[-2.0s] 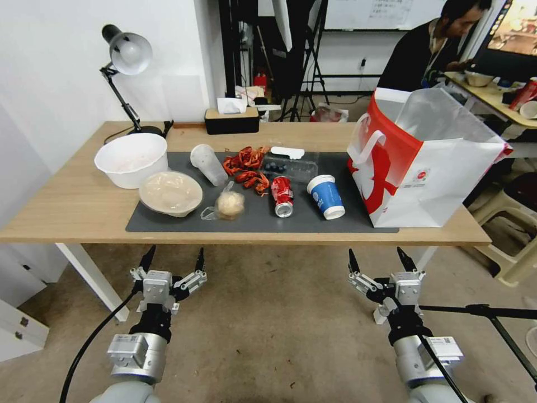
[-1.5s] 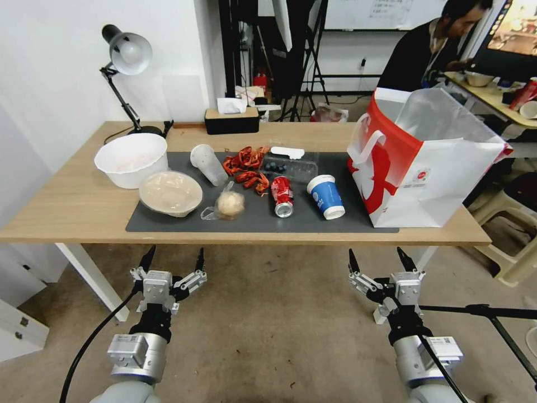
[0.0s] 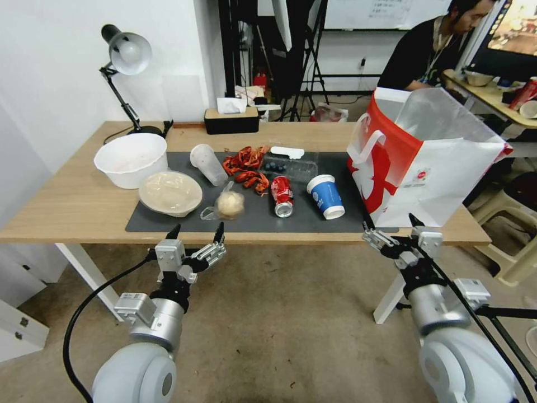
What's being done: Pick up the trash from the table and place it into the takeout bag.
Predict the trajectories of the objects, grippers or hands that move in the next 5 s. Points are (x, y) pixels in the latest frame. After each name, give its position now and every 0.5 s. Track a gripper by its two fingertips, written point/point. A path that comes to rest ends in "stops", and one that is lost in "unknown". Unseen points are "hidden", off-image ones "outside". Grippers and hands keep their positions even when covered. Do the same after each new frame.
blue paper cup: (326, 196) (326, 196) (326, 196) (325, 196) (367, 159) (409, 122) (443, 93) hidden hidden hidden hidden
robot's right gripper: (409, 214)/(365, 211) (371, 204)/(337, 203) (348, 205)/(319, 203) (339, 208)/(323, 207) (333, 190)/(328, 189) (403, 94)/(402, 94) (449, 110)/(447, 109) (464, 115)/(437, 107) (444, 108)/(402, 103) (419, 185)/(369, 191) (408, 242)/(364, 242)

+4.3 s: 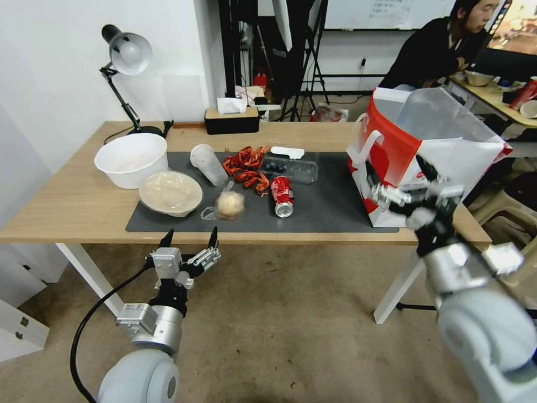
red soda can: (282, 196) (282, 196) (282, 196) (282, 196) (282, 196) (282, 196) (281, 196) (326, 139) (371, 82) hidden hidden
robot's left gripper: (175, 231)/(216, 228) (175, 232)/(216, 230) (175, 232)/(216, 230) (175, 233)/(216, 231) (171, 235)/(212, 233) (167, 236)/(208, 232) (165, 236)/(207, 233) (166, 237)/(207, 233) stops
robot's right gripper: (418, 152)/(369, 158) (412, 232)/(367, 234) (406, 239)/(363, 239) (373, 211)/(333, 211) (324, 195)/(289, 197) (302, 199)/(269, 202) (291, 205)/(269, 207) (290, 192)/(273, 193) (379, 101)/(357, 101) (465, 111)/(436, 107) (459, 102)/(414, 91)

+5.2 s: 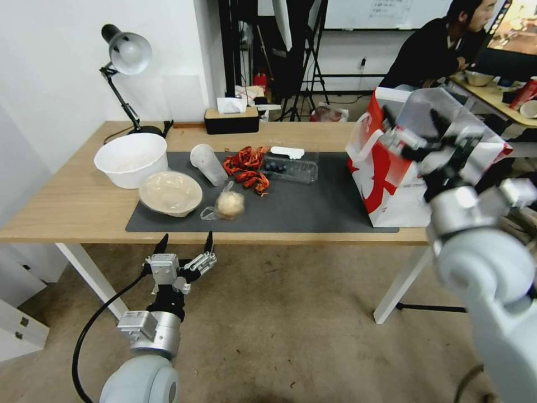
beige paper bowl: (170, 193) (170, 193) (170, 193) (170, 193) (170, 193) (170, 193) (171, 187) (183, 175) (222, 149) (262, 123) (301, 97)
robot's left gripper: (170, 236)/(212, 233) (169, 235)/(211, 233) (169, 235)/(211, 233) (168, 231)/(208, 227) (179, 223)/(208, 209) (172, 221)/(195, 202) (177, 214)/(189, 205) (181, 207)/(181, 207) (204, 174)/(205, 174) (225, 154)/(225, 154) (272, 125)/(272, 125)
robot's right gripper: (444, 103)/(398, 97) (412, 186)/(362, 191) (406, 242)/(363, 242) (406, 239)/(362, 240) (404, 235)/(360, 236) (405, 232)/(360, 234) (405, 234)/(360, 235) stops

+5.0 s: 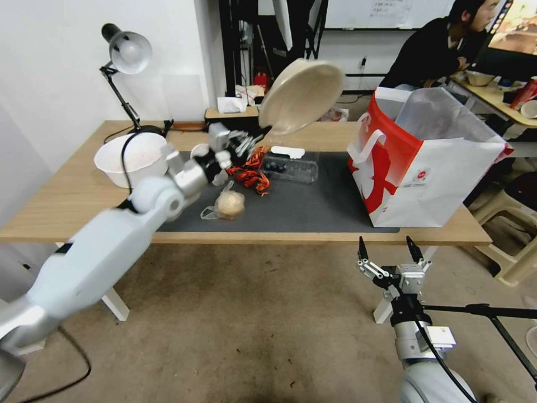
beige paper bowl: (301, 97) (412, 66) (446, 76) hidden hidden hidden hidden hidden hidden hidden hidden
robot's left gripper: (272, 125)/(272, 125) (355, 99)/(355, 99) (393, 100)/(393, 100) (385, 96)/(393, 103) (351, 78)/(378, 93) (267, 98)/(298, 106) (215, 130)/(245, 136) (191, 158)/(224, 164) (158, 201)/(196, 204) (146, 226)/(185, 225) (156, 222)/(195, 224)

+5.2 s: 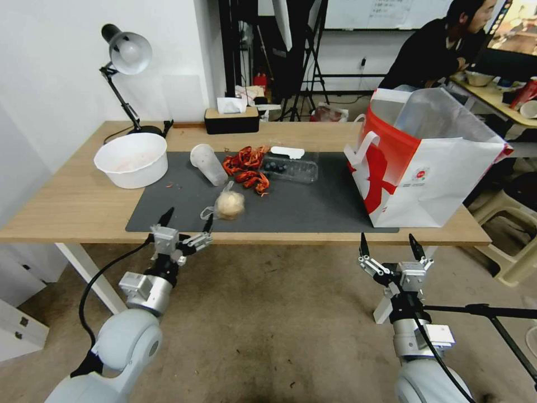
plastic-wrapped bun: (228, 205) (228, 205) (228, 205) (228, 205) (232, 201) (242, 184) (303, 130) (375, 97) (409, 91) hidden hidden
robot's left gripper: (173, 210)/(211, 215) (198, 200)/(232, 210) (209, 189)/(239, 197) (215, 200)/(242, 208) (224, 201)/(238, 205) (244, 183)/(245, 184) (300, 128)/(301, 129) (388, 90)/(389, 91) (425, 102)/(426, 103) (418, 101)/(433, 118) (382, 67)/(415, 88)

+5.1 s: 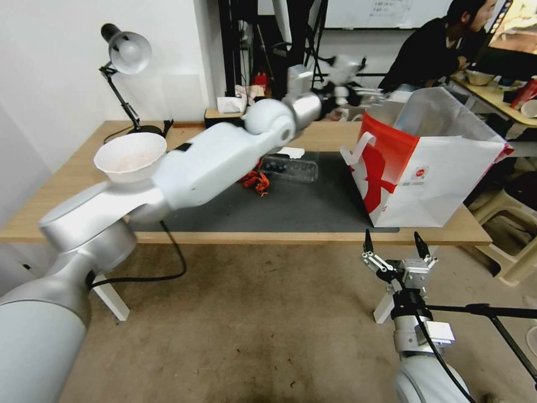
robot's left gripper: (367, 65)/(401, 84) (299, 87)/(330, 97) (239, 114)/(269, 120) (199, 146)/(231, 153) (163, 175)/(199, 179) (149, 206)/(186, 207) (148, 219)/(185, 220) (167, 201)/(203, 205) (179, 174)/(213, 176) (192, 166)/(223, 163) (196, 170)/(224, 165)

